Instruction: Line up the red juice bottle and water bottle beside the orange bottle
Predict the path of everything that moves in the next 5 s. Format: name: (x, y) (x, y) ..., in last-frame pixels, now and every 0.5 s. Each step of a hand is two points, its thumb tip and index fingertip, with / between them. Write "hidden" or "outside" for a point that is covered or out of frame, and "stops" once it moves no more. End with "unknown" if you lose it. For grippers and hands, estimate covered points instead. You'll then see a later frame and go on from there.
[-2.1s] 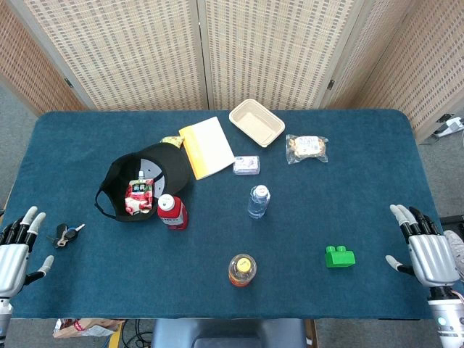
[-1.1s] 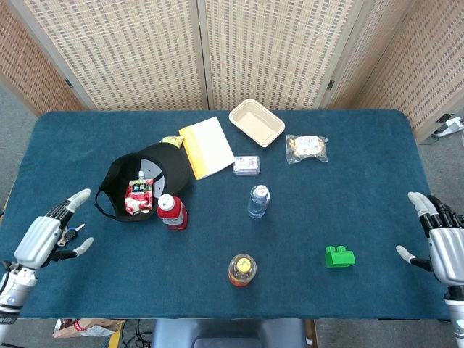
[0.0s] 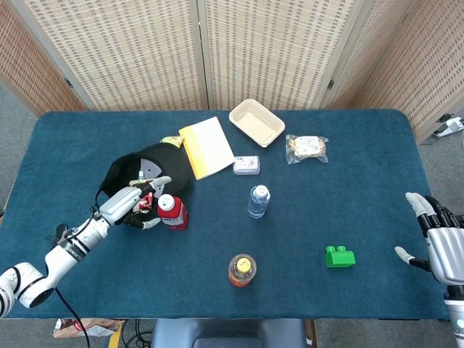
red juice bottle: (173, 212) (173, 212) (174, 212) (168, 212) (165, 242) (175, 260) (182, 266) (188, 269) stops
left hand: (160, 219)/(170, 178) (171, 223)/(183, 185) (176, 218)/(185, 194) (168, 221)/(179, 196) (165, 253)/(178, 227) (175, 272)/(189, 246) (182, 279)/(198, 255) (188, 283)/(205, 259) (188, 284)/(209, 252) (180, 278)/(202, 237) (152, 261)/(165, 216)
right hand: (396, 247)/(407, 194) (397, 249)/(408, 195) (398, 249)/(410, 195) (398, 249)/(410, 195) (394, 249)/(405, 196) (396, 252)/(407, 198) (397, 254)/(408, 200) (399, 256)/(410, 201) (399, 256)/(411, 202) (398, 256)/(409, 202) (387, 257)/(393, 203)

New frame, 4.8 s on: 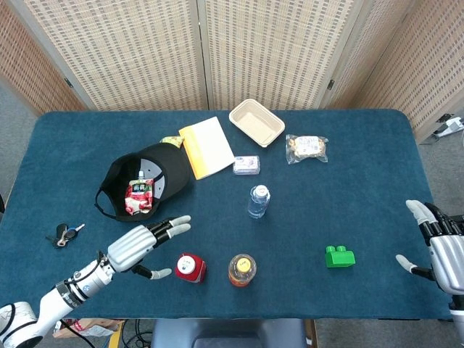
clear water bottle: (259, 202) (259, 202) (259, 202) (259, 202) (259, 202) (259, 202) (258, 202) (264, 221) (280, 250) (290, 263) (288, 269)
left hand: (171, 270)/(190, 226) (124, 247)/(128, 201) (100, 237)/(95, 191) (97, 237)/(91, 191) (98, 238)/(92, 191) (97, 239)/(91, 192) stops
right hand: (397, 255)/(407, 202) (373, 260)/(373, 206) (334, 253)/(328, 200) (298, 234)/(294, 183) (275, 220)/(274, 174) (259, 215)/(257, 179) (253, 210)/(248, 190) (259, 229)/(253, 213) (276, 260)/(267, 243) (285, 274)/(277, 257) (285, 279)/(275, 258)

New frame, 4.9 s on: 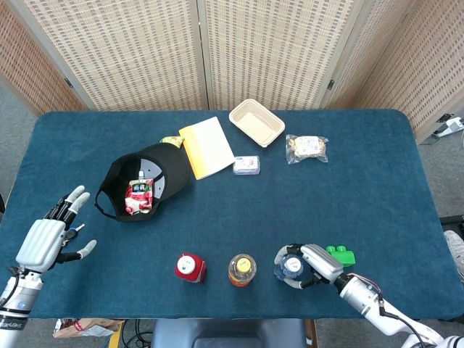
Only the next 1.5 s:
left hand: (96, 241)/(89, 194) (93, 240)/(86, 193) (87, 238)/(79, 191) (79, 243)/(69, 197)
right hand: (284, 279)/(276, 262) (288, 281)/(274, 241) (310, 262)/(299, 214) (360, 244)/(354, 200)

